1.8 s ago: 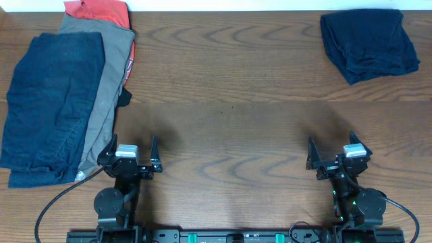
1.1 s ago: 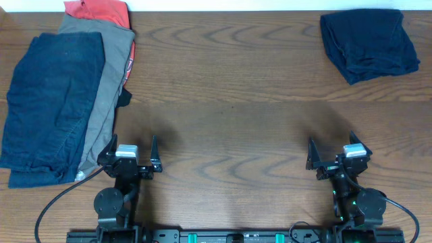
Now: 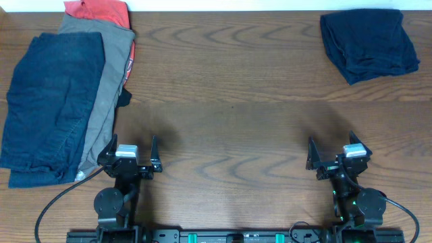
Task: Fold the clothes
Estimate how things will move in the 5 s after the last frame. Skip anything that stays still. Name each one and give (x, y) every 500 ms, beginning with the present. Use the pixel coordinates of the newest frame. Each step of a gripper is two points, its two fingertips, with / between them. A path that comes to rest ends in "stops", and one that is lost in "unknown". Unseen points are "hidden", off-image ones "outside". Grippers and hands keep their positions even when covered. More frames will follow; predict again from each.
robot's left gripper: (118, 135)/(155, 137) (118, 135)/(155, 137) (118, 135)/(154, 137) (111, 128)/(150, 130) (107, 102)/(146, 104) (115, 88)/(151, 89) (44, 90)/(78, 78) (3, 129)/(33, 109) outside/(14, 130) outside/(20, 141) (8, 152)/(8, 151)
robot's right gripper: (310, 138)/(348, 132) (310, 138)/(348, 132) (313, 135)/(351, 129) (314, 130)/(355, 121) (313, 86)/(353, 75) (298, 59)/(329, 52) (289, 63)/(317, 55) (275, 68)/(302, 59) (267, 73)/(293, 63) (266, 73)/(291, 63) (263, 73)/(286, 62)

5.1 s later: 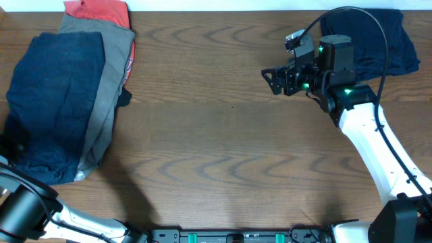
navy blue shorts: (53, 109) (61, 94) (99, 76) (161, 68) (205, 77) (218, 80) (218, 80) (218, 80) (219, 80) (220, 80) (229, 85)
robot's left gripper: (5, 148)/(5, 147) (29, 93)/(30, 92) (133, 65)/(133, 65) (211, 53)/(211, 53) (245, 67)/(267, 75) (206, 75)/(234, 79) (168, 88)/(197, 91) (120, 90)/(150, 84) (112, 92)/(143, 84) (112, 92)/(143, 84) (115, 97)/(145, 89)
robot's right gripper: (263, 72)/(286, 62) (266, 70)/(288, 61) (288, 64)/(306, 61) (316, 63)/(333, 64) (324, 69)/(343, 73) (309, 77)/(330, 79) (266, 105)/(286, 99) (224, 141)/(240, 122) (233, 144)/(241, 132) (247, 127)/(247, 127) (280, 95)/(280, 95)

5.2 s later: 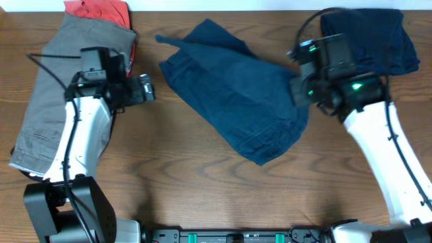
navy blue shorts: (238, 92) (253, 86) (261, 83) (263, 83) (263, 83) (252, 90) (236, 99) (226, 105) (223, 106) (224, 105) (232, 97)
robot's left gripper: (126, 93)/(156, 88) (151, 88)/(180, 89) (155, 77)/(183, 78) (160, 80)/(186, 80) (176, 79)/(177, 79) (152, 81)/(153, 81) (134, 126)/(135, 126) (113, 138)/(138, 135) (112, 114)/(145, 109) (114, 90)/(146, 86) (114, 87)/(146, 85)
robot's right gripper: (300, 83)/(300, 83) (339, 83)/(339, 83) (344, 67)/(355, 70) (329, 66)/(350, 72) (323, 67)/(339, 70) (321, 76)/(334, 79) (290, 85)/(303, 86) (287, 87)/(302, 88) (271, 100)/(285, 100) (259, 126)/(273, 125) (278, 93)/(295, 92)

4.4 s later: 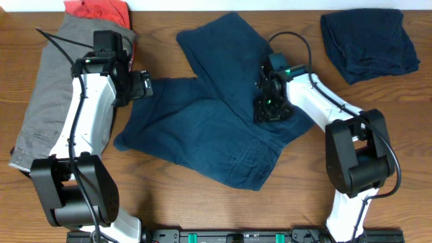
navy blue shorts: (223, 107) (231, 99) (239, 91) (242, 88) (242, 88) (240, 88) (227, 89) (219, 89) (223, 91) (231, 94) (238, 97)
robot's left gripper: (114, 94)/(146, 89) (113, 86)/(146, 84) (126, 79)/(157, 78) (152, 76)/(179, 80) (157, 73)/(177, 76) (169, 73)/(170, 73) (125, 59)/(142, 60) (109, 79)/(142, 79) (103, 89)/(138, 87) (107, 97)/(142, 95) (124, 79)/(158, 78)
robot's right gripper: (256, 122)/(270, 121) (275, 105)/(292, 105) (275, 88)/(297, 84) (276, 82)/(301, 77) (280, 78)/(300, 74) (280, 78)/(298, 75) (271, 86)/(289, 82) (249, 117)/(266, 113) (247, 164)/(265, 161) (290, 167)/(315, 169) (318, 130)/(340, 136)

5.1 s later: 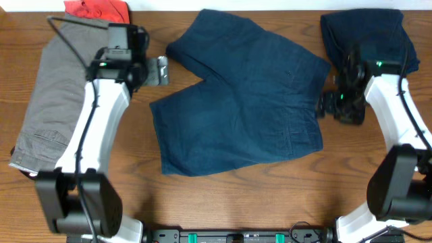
navy blue shorts: (240, 98) (240, 98) (240, 98) (240, 98) (238, 100) (233, 106) (231, 109) (231, 107) stops
robot's left gripper: (130, 68)/(163, 68) (154, 54)/(181, 49) (163, 54)/(183, 46) (172, 56)/(174, 55) (165, 72)/(165, 72) (150, 101)/(158, 99) (135, 103)/(163, 99) (139, 85)/(171, 83) (150, 85)/(182, 86) (138, 91)/(174, 90) (146, 120)/(178, 118)
robot's right gripper: (317, 114)/(339, 120) (290, 91)/(314, 92) (291, 90)/(314, 90) (291, 88)/(314, 88) (289, 86)/(312, 86) (283, 76)/(304, 76) (275, 55)/(289, 54) (265, 59)/(281, 58) (255, 53)/(282, 50) (279, 47)/(315, 44) (291, 82)/(324, 79)

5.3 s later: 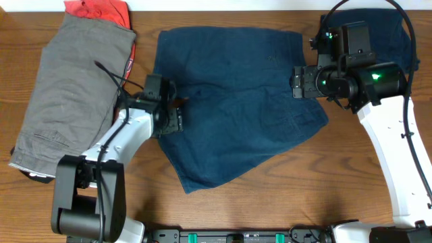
navy blue shorts: (232, 104) (232, 103) (228, 101) (223, 101) stops
robot's left gripper: (154, 126)/(176, 124) (153, 130)/(165, 128) (142, 116)/(152, 114) (120, 118)/(144, 113) (131, 112)/(163, 104) (149, 150)/(171, 138) (158, 180)/(177, 171) (160, 185)/(176, 174) (172, 183)/(175, 181) stops
robot's right gripper: (291, 81)/(323, 80) (291, 83)/(321, 82) (290, 87)/(320, 86) (289, 90)/(319, 92) (286, 97)/(320, 101) (296, 107)/(329, 117) (299, 115)/(327, 125) (298, 122)/(325, 132) (300, 124)/(323, 132) (297, 136)/(314, 144) (293, 138)/(309, 146)

